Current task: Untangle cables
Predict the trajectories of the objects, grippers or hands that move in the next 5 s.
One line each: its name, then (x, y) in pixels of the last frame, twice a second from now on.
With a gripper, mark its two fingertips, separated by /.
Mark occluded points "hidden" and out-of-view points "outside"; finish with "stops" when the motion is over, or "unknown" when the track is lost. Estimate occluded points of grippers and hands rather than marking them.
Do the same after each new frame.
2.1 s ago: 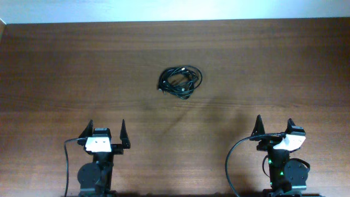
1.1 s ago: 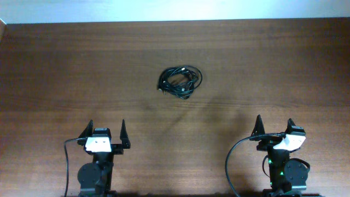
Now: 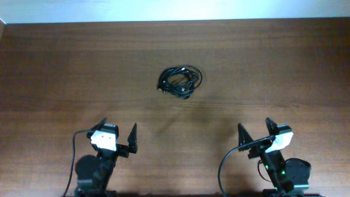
black cable: (180, 82) (180, 82) (180, 82) (180, 82) (180, 82) (180, 82) (180, 82) (181, 80) (183, 77) (176, 47) (164, 39)
black cable with small plug: (178, 84) (178, 84) (178, 84) (178, 84) (178, 84) (178, 84) (178, 84) (179, 82) (179, 78) (171, 50) (154, 47)
black cable with large plugs: (179, 80) (179, 80) (179, 80) (179, 80) (179, 80) (179, 80) (179, 80) (180, 78) (181, 74) (175, 43) (163, 31)
robot's left gripper: (106, 118)/(134, 123) (118, 68)/(148, 83) (129, 49)/(157, 52) (146, 56)/(172, 60) (157, 76)/(179, 81) (154, 70)/(176, 74) (166, 72)/(175, 77) (164, 69)/(173, 75) (169, 74)/(169, 74) (155, 22)/(155, 22) (141, 16)/(141, 16)
robot's right gripper: (240, 125)/(266, 119) (246, 95)/(275, 90) (255, 56)/(285, 57) (236, 72)/(259, 72) (244, 70)/(269, 69) (244, 70)/(269, 70) (245, 71)/(269, 70) (245, 71)/(269, 71) (245, 71)/(269, 71) (220, 73)/(239, 68) (180, 72)/(192, 52)

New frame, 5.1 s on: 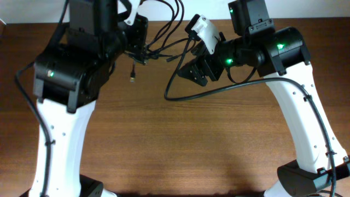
black cable: (161, 38) (159, 43) (175, 49) (221, 45) (220, 62) (202, 74) (231, 61) (259, 62) (288, 66) stops
black cable with small plug: (150, 48) (146, 51) (128, 57) (75, 74) (65, 79) (68, 80) (85, 75) (85, 72) hidden hidden (63, 107)
black cable with large plugs: (160, 30) (156, 32) (137, 34) (73, 39) (51, 39) (54, 39) (57, 39) (35, 58) (16, 80) (34, 68) (52, 56)
robot's left gripper: (134, 14)/(134, 14) (132, 17)/(133, 18) (120, 18)/(120, 18) outside outside (4, 33)/(5, 33) (19, 35)/(20, 35) outside outside (2, 38)/(2, 38) (5, 42)/(5, 42)
robot's right gripper: (179, 73)/(191, 53) (177, 68)/(186, 38) (177, 60)/(177, 60) outside (349, 35)/(349, 35) (298, 59)/(298, 59) (343, 29)/(343, 29) outside outside (320, 28)/(341, 44) (244, 49)/(270, 54)

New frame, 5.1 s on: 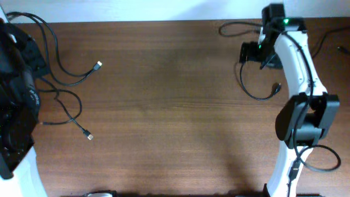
black cable: (290, 66) (291, 66) hidden (340, 48) (334, 56) (331, 57) stops
black cable with small plug: (63, 107) (64, 106) (64, 107) (64, 107) (69, 106) (71, 105) (104, 84) (162, 80) (186, 78) stops
black cable with large plugs: (56, 54) (56, 55) (57, 55) (56, 55) (63, 54) (65, 53) (111, 46) (186, 61) (215, 67) stops
robot's left gripper: (6, 44)/(6, 44) (8, 46)/(8, 46) (8, 46)/(8, 46) (8, 46)/(8, 46) (17, 44)/(17, 44) (19, 44)/(19, 44) (99, 5)/(99, 5) (173, 17)/(185, 19) outside outside outside/(146, 2)
robot's right gripper: (242, 62)/(267, 67) (233, 89)/(255, 87) (266, 28)/(266, 28) outside outside (346, 8)/outside (235, 18)/(264, 7) (253, 14)/(287, 4) (230, 34)/(254, 43) (197, 53)/(214, 64) (203, 59)/(218, 68)

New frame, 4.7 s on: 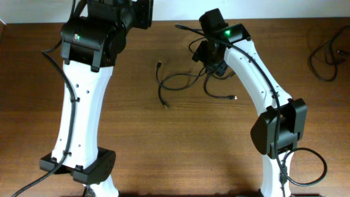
black cable with small plug: (186, 78) (186, 78) (187, 80) (202, 67) (213, 70) (223, 73) (229, 57) (239, 49) (248, 41) (276, 47) (331, 77)
black cable with large plugs: (215, 67) (215, 67) (215, 67) (210, 48) (203, 42) (214, 44) (216, 34) (182, 41) (149, 48) (112, 55) (70, 61)
robot's left gripper: outside outside/(146, 2) (122, 2)/(146, 6) (123, 1)/(146, 4) (144, 15)/(158, 9) (217, 26)/(224, 11) (234, 21)/(238, 5) (229, 8)/(229, 8) outside (59, 36)/(59, 36) (64, 28)/(64, 28)
robot's right gripper: (199, 59)/(214, 69) (206, 56)/(217, 63) (210, 60)/(210, 60) (177, 15)/(177, 15) outside outside outside outside outside outside outside

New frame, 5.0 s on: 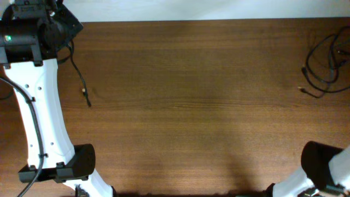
black cable with small plug: (331, 77) (342, 95) (338, 83) (347, 83) (348, 96) (348, 99) (348, 99) (348, 99) (348, 99) (348, 99) (348, 104)
black cable with large plugs: (70, 61) (82, 65) (84, 64) (86, 62) (95, 58) (109, 53) (106, 53) (101, 51) (95, 49) (96, 52) (90, 51)
robot's left gripper: (64, 28)/(64, 28) (65, 28)/(65, 28) (68, 28)/(68, 28) (71, 26)/(71, 26) (79, 21)/(79, 21) (100, 12)/(100, 12) (97, 14)/(98, 14) (93, 10)/(94, 10) (83, 6)/(83, 6) (83, 9)/(84, 9) (77, 9)/(77, 9)
robot's right gripper: outside outside outside outside outside outside (342, 60)/outside (344, 96)/outside (344, 88)/outside (340, 88)/(340, 88) (338, 87)/(339, 87)

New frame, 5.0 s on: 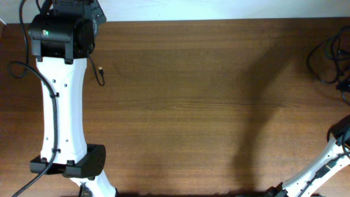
black cable with small plug: (348, 104) (345, 124) (343, 143) (341, 158) (340, 156) (339, 155) stops
black cable with large plugs: (90, 51) (114, 47) (137, 43) (171, 42) (244, 55) (274, 74) (282, 82) (282, 82) (282, 82) (292, 77) (309, 68)
robot's left gripper: (77, 9)/(77, 9) (76, 6)/(76, 6) (78, 4)/(78, 4) (189, 2)/(189, 2) (223, 22)/(255, 29) outside outside outside outside outside outside
robot's right gripper: (338, 87)/(339, 87) outside outside (309, 25)/(339, 22) (310, 24)/(346, 21) (283, 18)/(315, 22) (288, 51)/(297, 74) (284, 69)/(286, 90) (283, 79)/(286, 97) (284, 95)/(284, 95) (336, 64)/(336, 64)

